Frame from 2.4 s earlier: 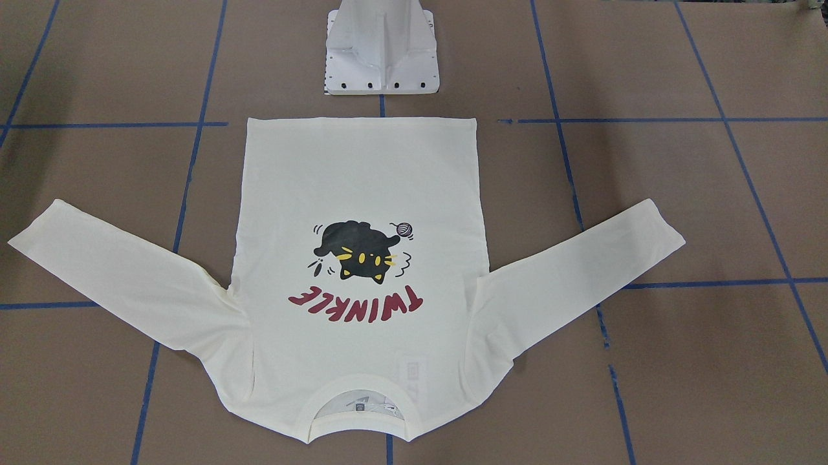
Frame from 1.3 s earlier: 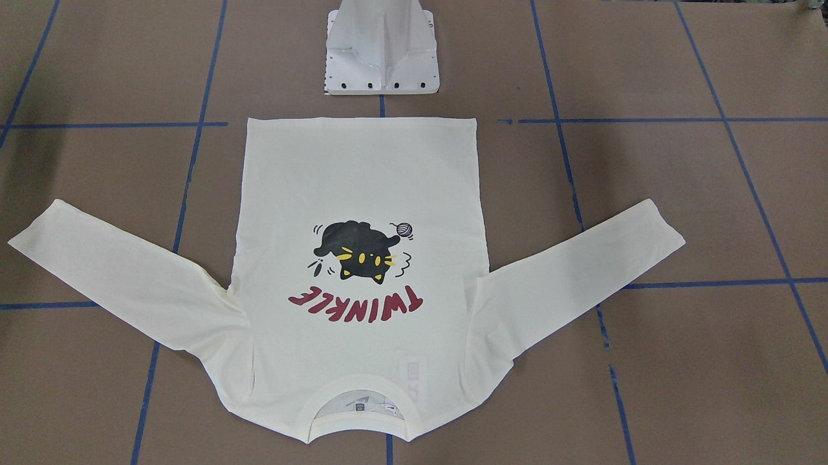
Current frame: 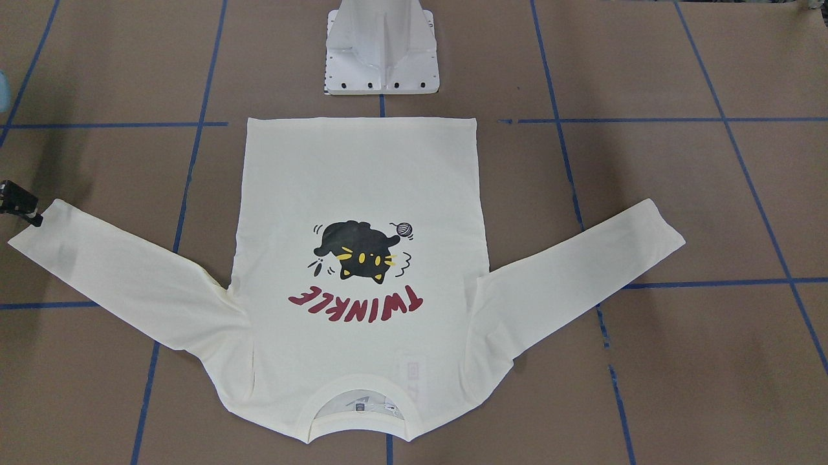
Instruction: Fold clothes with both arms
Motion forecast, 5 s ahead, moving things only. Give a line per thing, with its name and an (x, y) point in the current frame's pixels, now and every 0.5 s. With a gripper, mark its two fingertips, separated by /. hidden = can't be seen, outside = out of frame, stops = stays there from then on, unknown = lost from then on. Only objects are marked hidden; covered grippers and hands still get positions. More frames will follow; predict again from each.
white long-sleeved cat shirt: (360, 282) (360, 282) (360, 282) (360, 282) (360, 282) (361, 282) (363, 284) (375, 285) (384, 284) (390, 283) (393, 282)
robot's right gripper: (38, 223)/outside (54, 220)/(7, 225) (56, 218)/(10, 223) (52, 221)/(18, 224) (49, 223)/(26, 226) (41, 228)/(41, 228) (59, 239)/(58, 239) (146, 278)/(145, 279) (308, 303)/(308, 303) (434, 304)/(433, 304) (454, 308)/(454, 308)

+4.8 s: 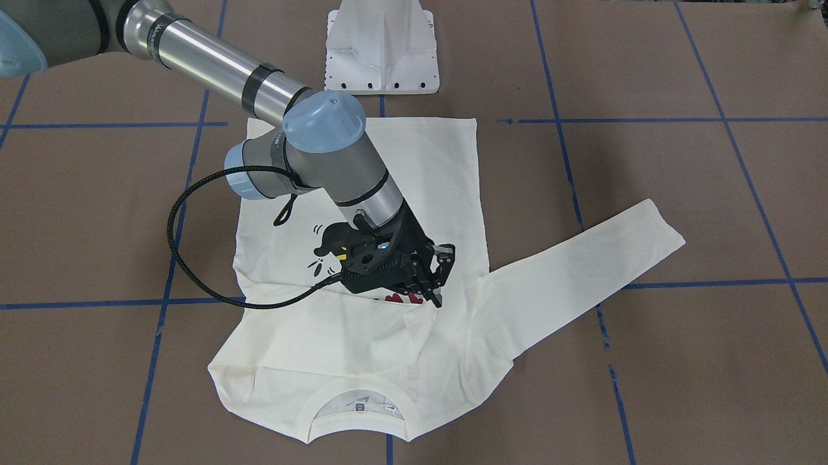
robot's left gripper: outside outside outside (824, 233)/(775, 231) (734, 223)/(695, 229) (683, 218)/(649, 229) (682, 219)/(648, 231) (683, 221)/(650, 232) (681, 222)/(649, 231) (677, 222)/(648, 231) (666, 225)/(651, 230)
robot's right gripper: (440, 307)/(439, 307) (495, 301)/(480, 306) (504, 288)/(453, 302) (421, 292)/(367, 295) (269, 299)/(209, 297) (131, 280)/(66, 284) (106, 272)/(41, 278) (103, 272)/(38, 278) stops

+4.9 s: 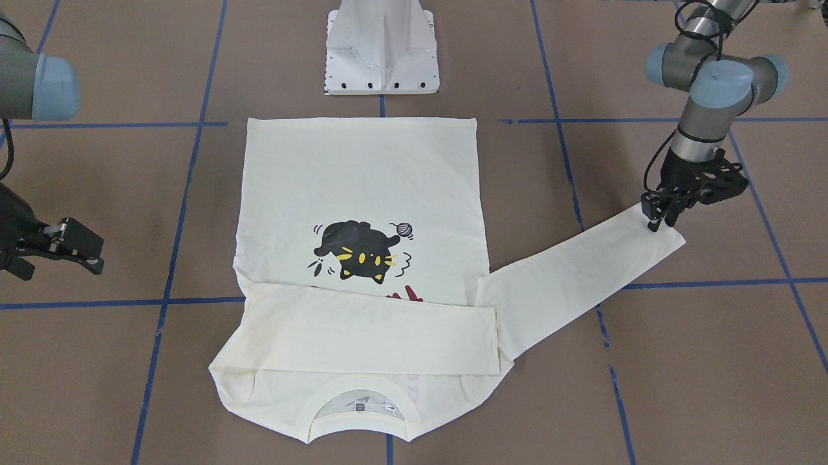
white long-sleeved cat shirt: (393, 282) (392, 282) (388, 282) (381, 283) (372, 282) (362, 280) stops
robot's left gripper: (666, 225)/(651, 230) (655, 226)/(652, 227) (640, 223)/(640, 223) (603, 236)/(602, 236) (506, 229)/(504, 229) (363, 251)/(361, 250) (314, 284)/(312, 284) (268, 273)/(266, 273) (257, 268)/(215, 266) (291, 262)/(235, 256) (434, 230)/(383, 221)
robot's right gripper: (99, 269)/(34, 274) (96, 269)/(31, 275) (82, 268)/(17, 272) (47, 251)/outside (5, 224)/outside (0, 219)/outside (1, 221)/outside (2, 224)/outside (9, 226)/outside (50, 224)/outside (156, 201)/(110, 197)

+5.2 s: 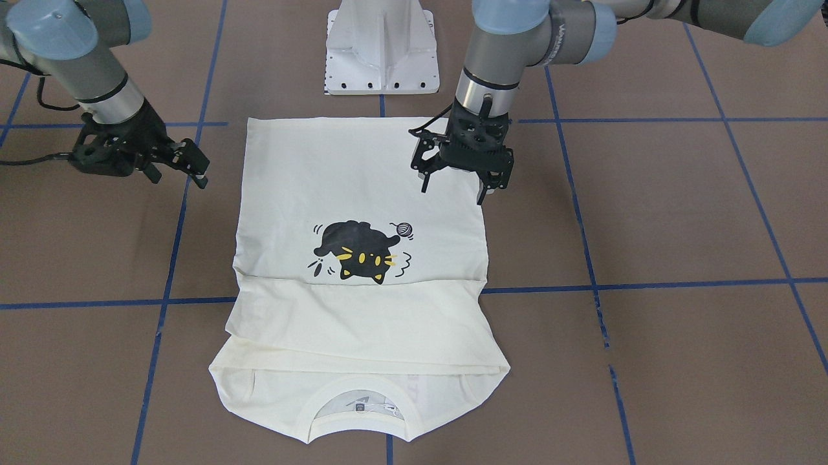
robot's left gripper: (474, 205)/(424, 193) (500, 149)/(448, 133) (528, 136)/(473, 124) (528, 137)/(474, 127) (527, 132)/(476, 123) (522, 124)/(471, 114) (522, 122)/(471, 112) (522, 123)/(471, 113) (501, 107)/(456, 109) (469, 89)/(432, 98) (477, 109)/(443, 119)
robot's right gripper: (200, 187)/(157, 182) (252, 139)/(211, 136) (270, 126)/(230, 124) (270, 127)/(231, 124) (270, 131)/(233, 126) (269, 131)/(232, 125) (266, 129)/(245, 126) (257, 125)/(256, 125) stops

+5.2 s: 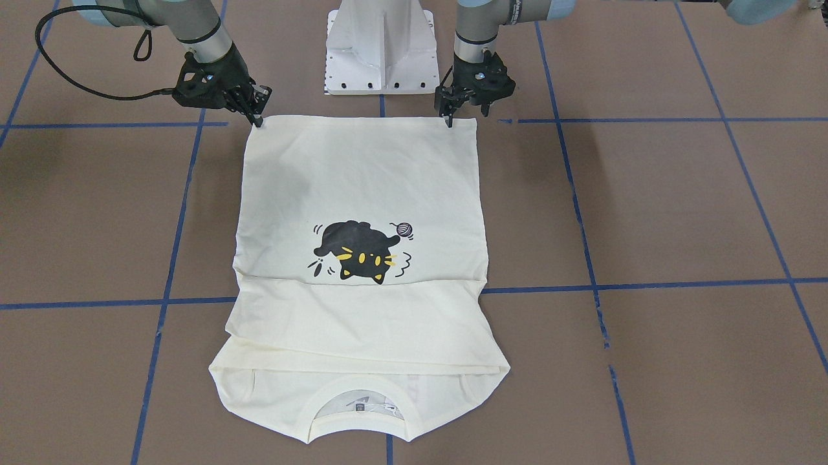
white long-sleeved cat shirt: (361, 279) (361, 279) (361, 279) (361, 278) (361, 278) (361, 277) (362, 272) (361, 264) (360, 235) (358, 195) (358, 204)
robot's left gripper: (482, 116)/(449, 125) (483, 124)/(453, 133) (480, 123)/(454, 130) (482, 123)/(456, 130) (481, 125)/(458, 131) (474, 128)/(466, 130) (469, 127)/(467, 127) (466, 110)/(464, 111) (463, 67)/(462, 67) (453, 27)/(451, 27) (452, 47)/(450, 47)
robot's right gripper: (259, 125)/(258, 125) (259, 126)/(258, 126) (258, 126)/(257, 126) (256, 127)/(255, 127) (255, 128)/(254, 127) (254, 128)/(253, 128) (252, 129)/(251, 129) (240, 119)/(239, 119) (228, 68)/(227, 68) (233, 32)/(232, 32) (225, 88)/(224, 88)

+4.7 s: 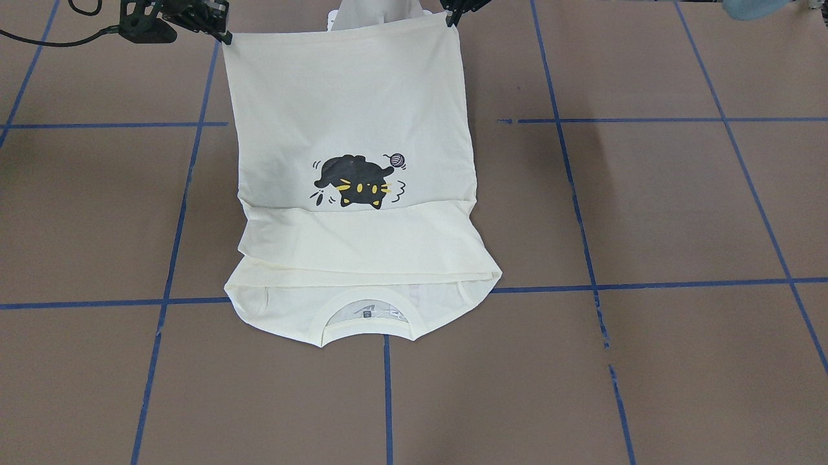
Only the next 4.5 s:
white long-sleeved cat shirt: (357, 183) (359, 214) (361, 243) (361, 247) (361, 251) stops
robot's left gripper: (451, 27)/(449, 27) (451, 70)/(449, 70) (469, 149)/(467, 149) (487, 183)/(485, 183) (494, 238)/(492, 238) (497, 268)/(495, 269) (496, 278)/(494, 278) (492, 281)/(490, 282) (500, 280)/(477, 286) (509, 271)/(464, 281)
robot's right gripper: (230, 43)/(229, 43) (226, 114)/(225, 114) (213, 194)/(212, 193) (211, 235)/(209, 235) (206, 263)/(205, 262) (212, 276)/(210, 276) (219, 290)/(218, 289) (226, 294)/(225, 293) (242, 293)/(220, 287) (263, 263)/(220, 253)

